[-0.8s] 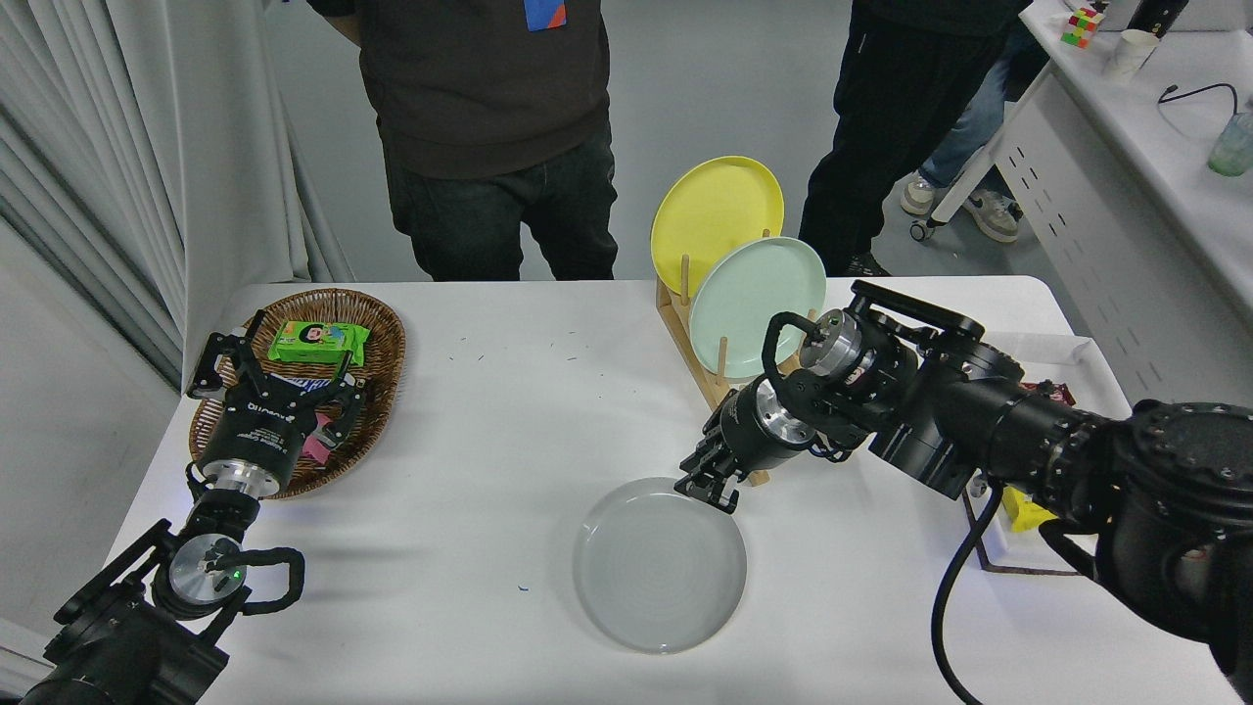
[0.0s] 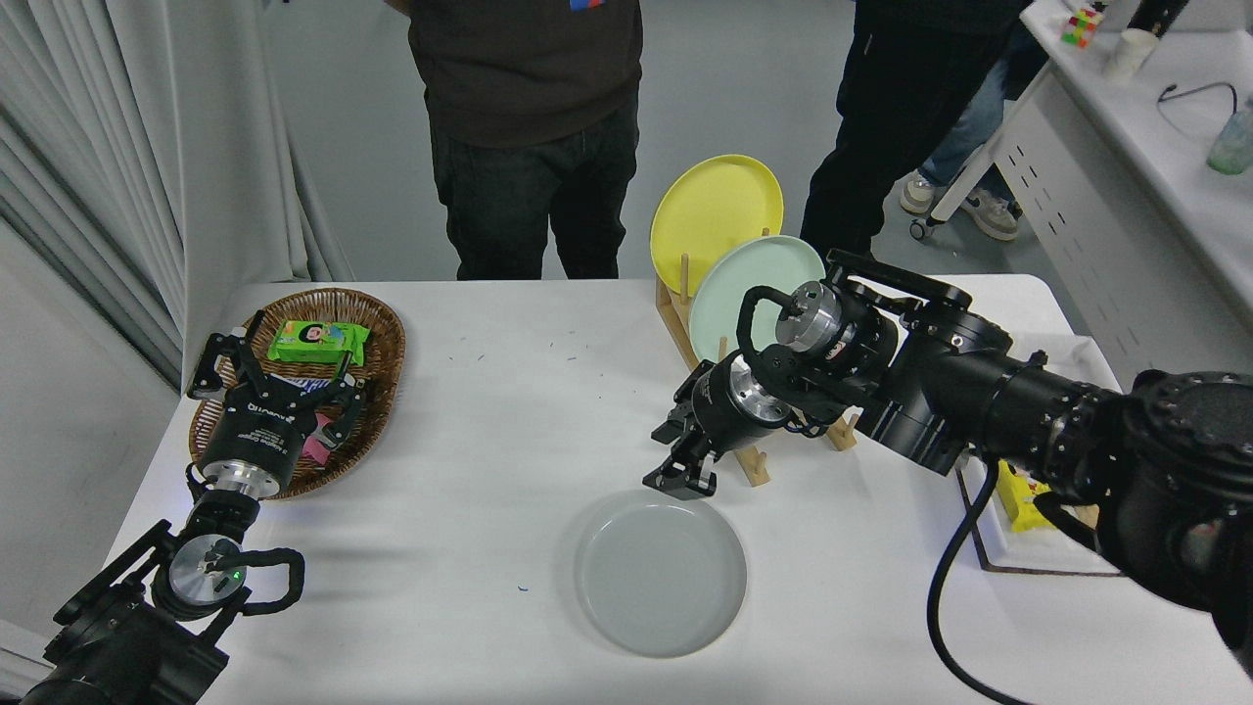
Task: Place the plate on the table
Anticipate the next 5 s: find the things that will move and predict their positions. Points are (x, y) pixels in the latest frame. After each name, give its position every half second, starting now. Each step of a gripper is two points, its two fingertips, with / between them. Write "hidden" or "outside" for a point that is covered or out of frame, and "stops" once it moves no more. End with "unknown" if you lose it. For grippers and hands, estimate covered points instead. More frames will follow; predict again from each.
robot's right gripper: (655, 429)/(646, 472) (546, 378)/(550, 431) (551, 248)/(577, 354) (586, 107)/(602, 230) (617, 36)/(614, 161) outside/(695, 52) (861, 7)/(798, 99) (896, 159)/(838, 232) (985, 226)/(920, 290) (1044, 300)/(977, 356) (1050, 310)/(979, 362)

